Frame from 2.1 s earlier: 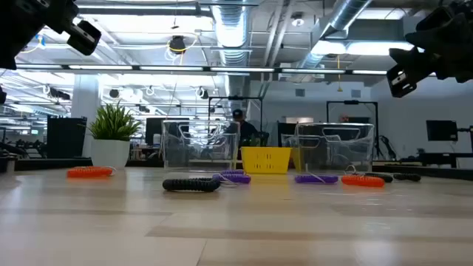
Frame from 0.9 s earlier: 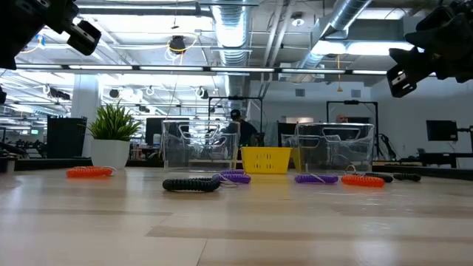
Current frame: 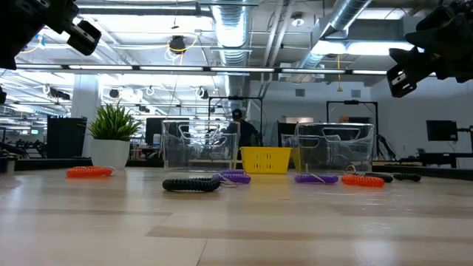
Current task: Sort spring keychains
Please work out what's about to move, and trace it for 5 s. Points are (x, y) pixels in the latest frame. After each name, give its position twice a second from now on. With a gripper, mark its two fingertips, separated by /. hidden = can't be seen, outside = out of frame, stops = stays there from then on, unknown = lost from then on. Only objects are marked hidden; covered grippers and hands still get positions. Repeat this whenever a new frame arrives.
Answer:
robot's left gripper: outside outside outside outside (145, 11)/(138, 2) (170, 63)/(164, 56) (171, 62)/(164, 56) (171, 61)/(165, 55) (172, 59)/(165, 53) stops
robot's right gripper: (404, 42)/(389, 53) (404, 42)/(389, 53) (380, 40)/(371, 47) (389, 7)/(379, 16) (393, 0)/(381, 12) (355, 66)/(348, 74) (370, 114)/(361, 119) (366, 145)/(360, 148) (363, 158)/(362, 160) (357, 154)/(356, 156) (355, 153)/(356, 156)

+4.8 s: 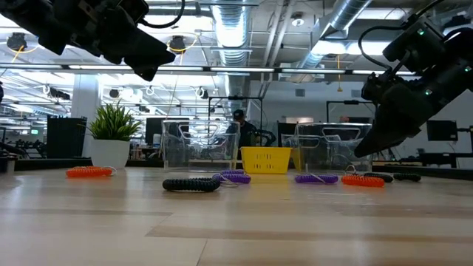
black spring keychain: (375, 178) (375, 178) (375, 178) (375, 178) (378, 178) (379, 174) (347, 125) (332, 100) (340, 133) (342, 162) (340, 163)
robot's right gripper: (356, 154)/(356, 156) (355, 156)/(356, 159) (349, 165)/(352, 166) (344, 174)/(347, 174) (351, 175)/(351, 175) (354, 168)/(354, 168) (335, 114)/(335, 114) (330, 80)/(330, 80) (331, 106)/(332, 105) (330, 104)/(331, 103) (352, 90)/(352, 90)

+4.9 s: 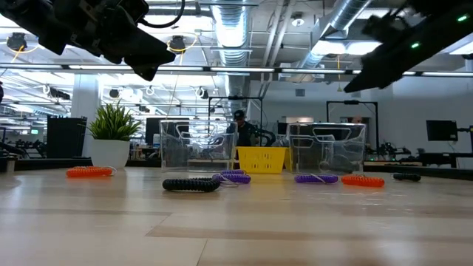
black spring keychain: (406, 177) (406, 177) (406, 177) (406, 177) (406, 177) (406, 177) (406, 177) (406, 177) (405, 175) (397, 175) (392, 177)
robot's right gripper: (346, 90)/(346, 90) (382, 98)/(381, 99) (375, 103)/(374, 103) (392, 133)/(394, 133) (403, 153)/(405, 150) (410, 168)/(411, 163) (407, 169)/(408, 164) (415, 181)/(416, 175) (418, 182)/(418, 179) (428, 184)/(428, 184) (409, 176)/(409, 175)

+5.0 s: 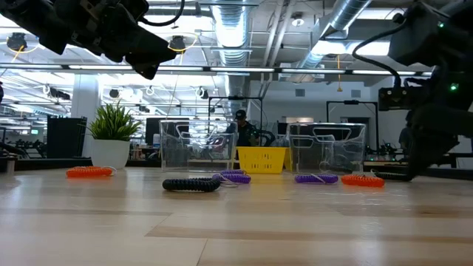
robot's right gripper: (409, 176)/(409, 175) (403, 173)/(402, 170) (389, 164)/(389, 160) (389, 165)/(389, 160) (392, 175)/(394, 170) (397, 179)/(398, 175) (400, 180)/(401, 178) (403, 180)/(403, 179) (400, 168)/(400, 168) (390, 163)/(390, 162) (386, 166)/(385, 164)

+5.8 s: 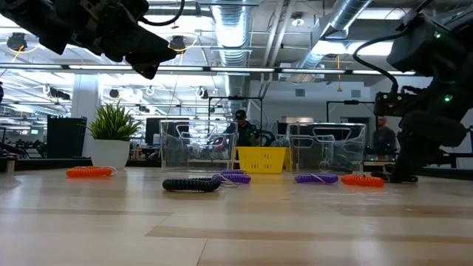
black spring keychain: (394, 177) (401, 178) (406, 177) (393, 161) (379, 143) (361, 123) (344, 104) (333, 104) (333, 133) (333, 163) (333, 165)
robot's right gripper: (399, 186)/(398, 185) (407, 184)/(406, 183) (409, 179)/(408, 179) (399, 168)/(399, 167) (376, 138)/(376, 138) (345, 104)/(345, 103) (327, 96)/(328, 95) (329, 102)/(332, 101) (323, 107)/(327, 106) (321, 108)/(329, 106) (319, 109)/(331, 105)

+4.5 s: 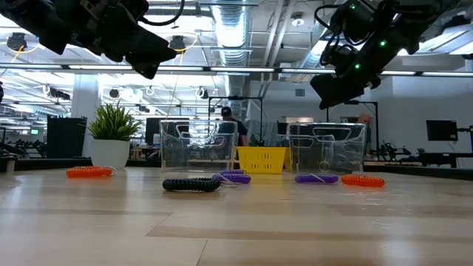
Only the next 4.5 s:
robot's left gripper: (174, 54)/(168, 47) (174, 54)/(168, 47) (174, 54)/(168, 47) (177, 44)/(171, 37) (167, 5)/outside (177, 75)/(168, 68) (188, 128)/(179, 125) (176, 129)/(166, 125) (183, 133)/(175, 132) (186, 150)/(178, 150)
robot's right gripper: (321, 108)/(329, 106) (319, 109)/(331, 105) (310, 100)/(320, 96) (311, 84)/(310, 85) (340, 92)/(327, 95) (339, 97)/(327, 99) stops

